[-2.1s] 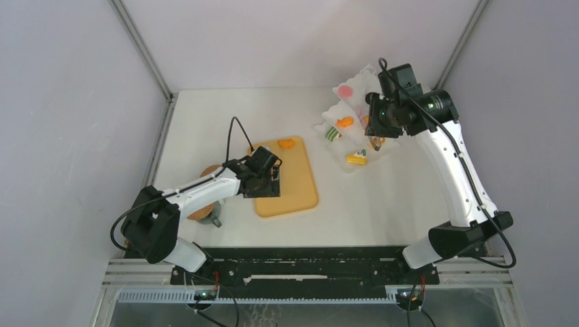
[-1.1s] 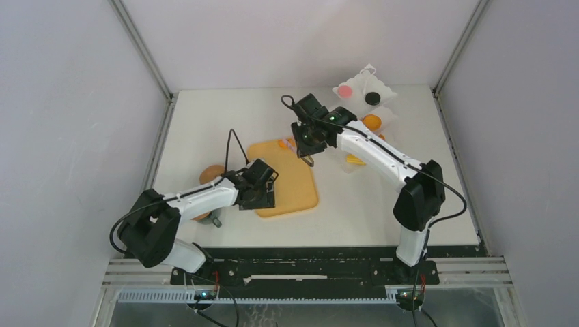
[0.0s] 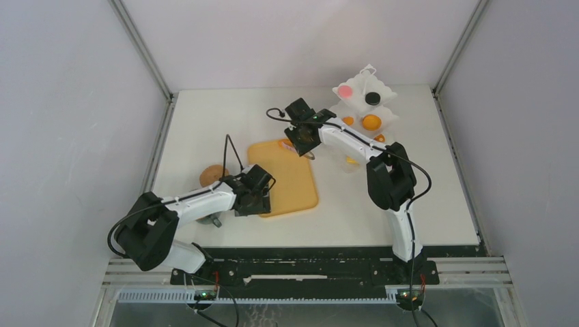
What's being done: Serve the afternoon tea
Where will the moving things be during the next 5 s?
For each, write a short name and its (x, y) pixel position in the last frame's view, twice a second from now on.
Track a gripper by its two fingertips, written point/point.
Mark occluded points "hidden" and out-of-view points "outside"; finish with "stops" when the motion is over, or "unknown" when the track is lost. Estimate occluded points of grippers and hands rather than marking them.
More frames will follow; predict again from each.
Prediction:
pink-tipped tongs: (298, 150) (296, 149) (297, 150) (295, 151) (295, 163) (297, 161) (305, 153) (337, 153) (360, 152) (364, 151) (365, 144)
orange fish-shaped pastry: (286, 144) (286, 144) (286, 144) (284, 144) hidden hidden (295, 139) (329, 136) hidden hidden hidden
right gripper: (298, 154)/(303, 148) (297, 154)/(302, 148) (298, 155)/(302, 150) (297, 157)/(301, 152) (297, 169)/(301, 164) (297, 168)/(302, 163) (306, 161)/(312, 157) (336, 160)/(342, 158) (358, 158)/(365, 156) (361, 157)/(368, 155) (363, 150)/(370, 149)

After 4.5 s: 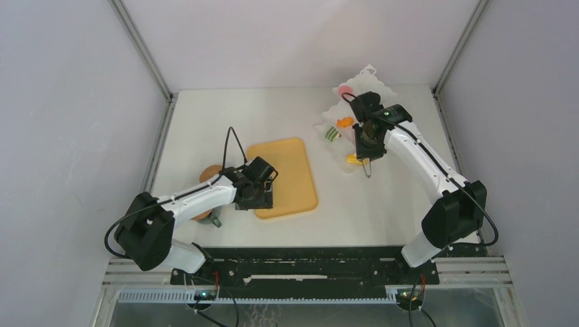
pink-tipped tongs: (364, 151) (365, 144) (370, 139) (372, 133) (374, 128) (376, 125) (372, 125) (365, 127) (363, 130) (362, 132) (358, 133)
right gripper: (361, 157)/(368, 155) (363, 150)/(370, 149) (366, 144)/(373, 143) (369, 139)/(376, 138) (371, 134)/(378, 134) (373, 131)/(380, 131) (368, 132)/(376, 131) (361, 134)/(370, 133) (357, 137)/(369, 136) (357, 138)/(369, 137) (354, 140)/(366, 139)

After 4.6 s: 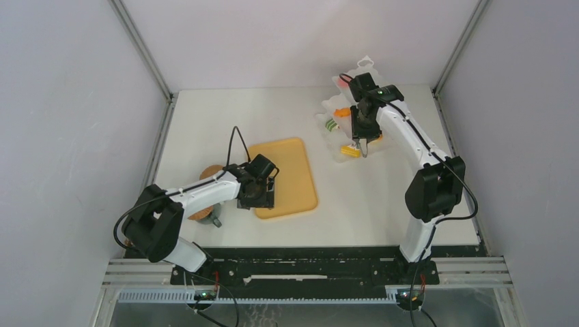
yellow tray: (282, 178) (282, 178) (282, 178) (282, 178) (282, 178) (282, 178) (282, 178) (281, 177) (278, 174) (270, 160) (261, 136)
pink-tipped tongs: (362, 132) (357, 134) (352, 135) (336, 145) (301, 166) (284, 179) (282, 181) (281, 179) (278, 177) (270, 163) (261, 140)
left gripper: (271, 205)/(242, 206) (271, 205)/(242, 206) (271, 205)/(242, 206) (269, 204)/(240, 205) (266, 200)/(237, 201) (263, 197)/(234, 198) (262, 195)/(233, 196) (260, 193)/(232, 195) (259, 192)/(230, 194) (255, 193)/(226, 195) (249, 194)/(221, 196)
right gripper: (357, 138)/(369, 137) (353, 141)/(365, 139) (349, 144)/(361, 141) (333, 153)/(345, 151) (298, 174)/(309, 171) (280, 186)/(292, 182) (290, 185)/(304, 182) (302, 183)/(313, 181) (305, 185)/(313, 183) (298, 173)/(304, 171) (288, 151)/(293, 150)

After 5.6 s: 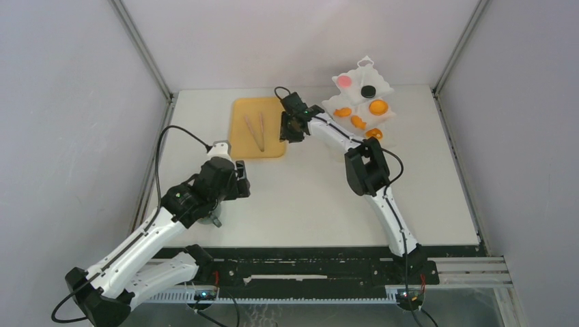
round woven coaster: hidden hidden (197, 204) (197, 204) (197, 204) (197, 204) (194, 203) (181, 207) (170, 213) (166, 214) (166, 214)
left gripper: (247, 193)/(219, 195) (252, 188)/(225, 194) (238, 180)/(214, 190) (218, 171)/(197, 187) (208, 162)/(190, 183) (205, 162)/(187, 186) (210, 161)/(191, 187) (213, 161)/(192, 191) stops
right gripper: (280, 140)/(291, 141) (279, 132)/(289, 131) (313, 149)/(325, 151) (319, 161)/(330, 167) (278, 152)/(275, 166) (251, 150)/(242, 169) (243, 151)/(233, 171) (238, 152)/(228, 172) (232, 154)/(223, 173) (231, 159)/(223, 175) (231, 170)/(228, 177)

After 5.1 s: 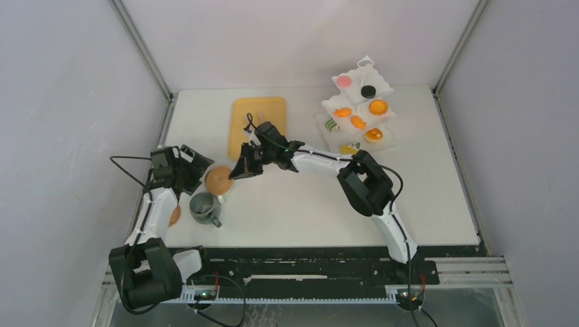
round woven coaster: (219, 180) (269, 170) (304, 193) (316, 192) (323, 191) (323, 191) (323, 191) (323, 191) hidden (323, 191) (323, 191)
left gripper: (213, 162)/(192, 193) (199, 161)/(185, 195) (194, 163)/(181, 199) (194, 166)/(182, 201) (193, 168)/(182, 203) (193, 167)/(182, 202) (196, 168)/(184, 203) (199, 171)/(185, 205) (200, 174)/(185, 208) (205, 174)/(186, 205) (210, 175)/(189, 204)
right gripper: (232, 173)/(230, 178) (280, 166)/(278, 170) (314, 191)/(313, 195) (329, 191)/(329, 196) (327, 183)/(327, 191) (296, 161)/(295, 175) (255, 165)/(260, 181) (219, 175)/(230, 191) (209, 180)/(221, 196) (222, 180)/(232, 195) (243, 167)/(248, 182)

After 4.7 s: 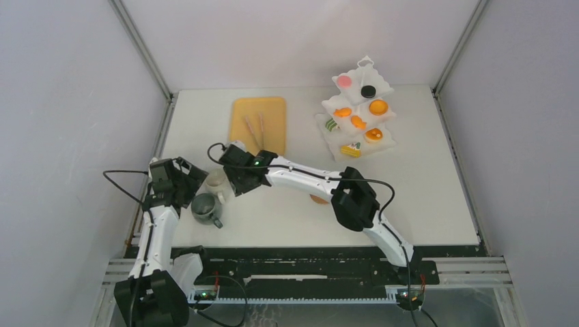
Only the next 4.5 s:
white mug: (218, 182) (219, 183) (219, 182) (229, 178) (247, 164) (270, 165) (295, 174) (319, 183) (322, 186) (323, 187)
left gripper: (207, 173)/(187, 204) (213, 175)/(193, 200) (220, 175)/(201, 191) (222, 175)/(212, 183) (238, 162)/(232, 166) (262, 161)/(256, 164) (288, 167)/(283, 170) (314, 174)/(309, 176) (319, 176)/(311, 178) (322, 178)/(311, 179)
right gripper: (227, 180)/(236, 195) (251, 163)/(255, 178) (271, 154)/(273, 169) (283, 150)/(284, 166) (308, 149)/(309, 162) (329, 153)/(332, 166) (346, 161)/(351, 174) (363, 168)/(370, 182) (364, 171)/(371, 185) (362, 174)/(370, 187)

